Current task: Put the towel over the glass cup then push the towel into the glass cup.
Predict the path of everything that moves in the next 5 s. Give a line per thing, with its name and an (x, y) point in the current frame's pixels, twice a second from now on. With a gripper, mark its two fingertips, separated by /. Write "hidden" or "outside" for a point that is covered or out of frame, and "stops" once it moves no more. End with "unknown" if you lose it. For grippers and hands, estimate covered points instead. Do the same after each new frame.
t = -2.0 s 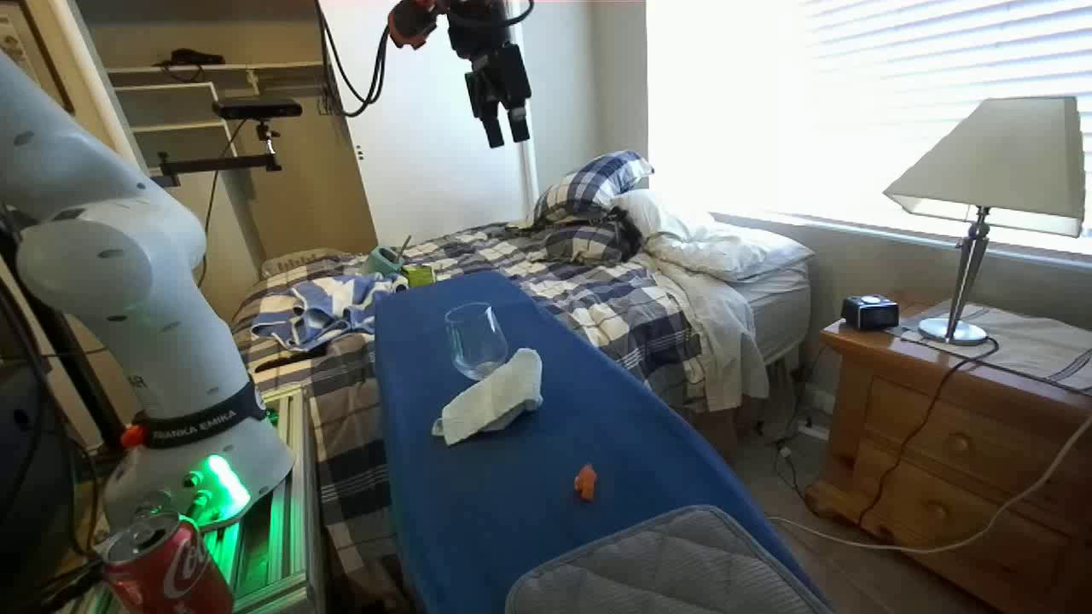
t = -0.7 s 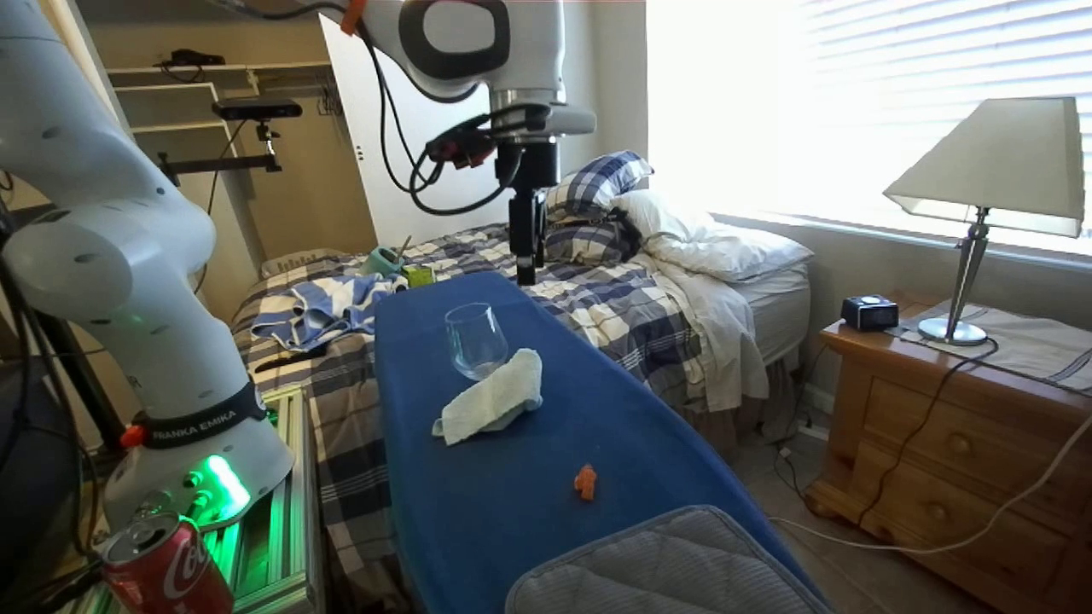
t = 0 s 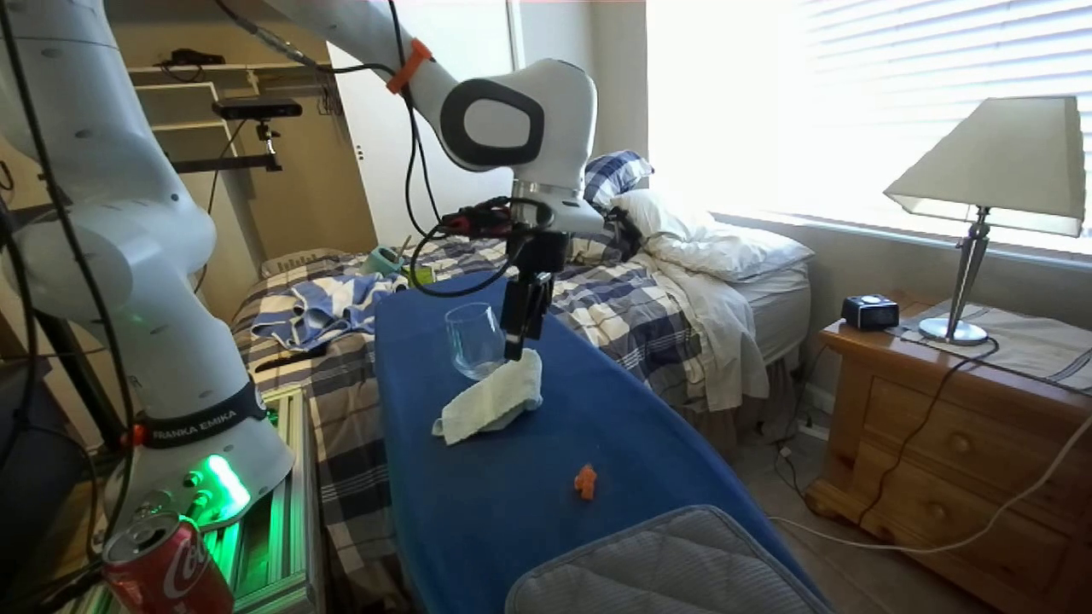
pale green towel: (491, 397) (493, 399) (511, 385) (518, 348) (516, 296) (511, 255) (488, 257) (473, 271) (469, 291) (474, 307) (475, 319)
gripper: (513, 357)/(532, 339) (514, 383)/(528, 370) (536, 371)/(538, 370) (539, 327)/(539, 326) (529, 264)/(529, 264) (518, 212)/(518, 212) (496, 220)/(496, 220) (477, 234)/(477, 234) (477, 260)/(477, 260) (487, 281)/(487, 280) (494, 298)/(492, 295)

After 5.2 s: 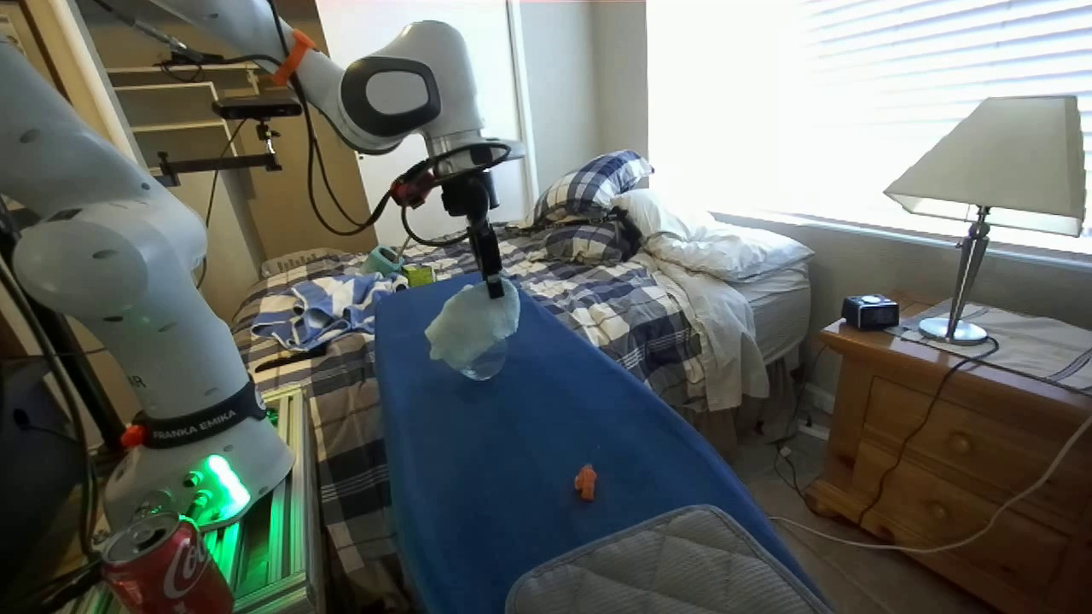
gripper: (498, 296)/(494, 290) (509, 270)/(499, 261) (484, 275)/(477, 269) (473, 293)/(471, 291) (475, 309)/(475, 308) (486, 315)/(486, 315) (489, 322)/(488, 322) (490, 320)/(490, 320) (492, 308)/(492, 308) (493, 292)/(493, 292) (476, 299)/(476, 299)

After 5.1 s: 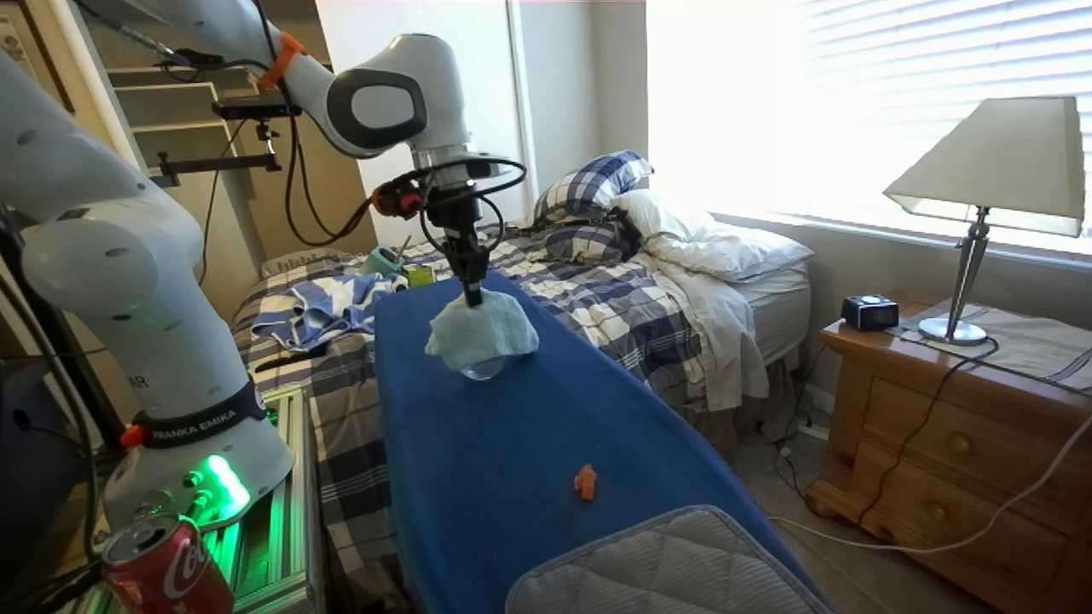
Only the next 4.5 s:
gripper: (476, 302)/(475, 302) (486, 326)/(486, 326) (494, 329)/(493, 329) (491, 324)/(491, 324) (483, 313)/(483, 313) (480, 301)/(480, 301) (483, 290)/(482, 290) (482, 278)/(482, 278) (484, 271)/(475, 268) (480, 258)/(460, 251)

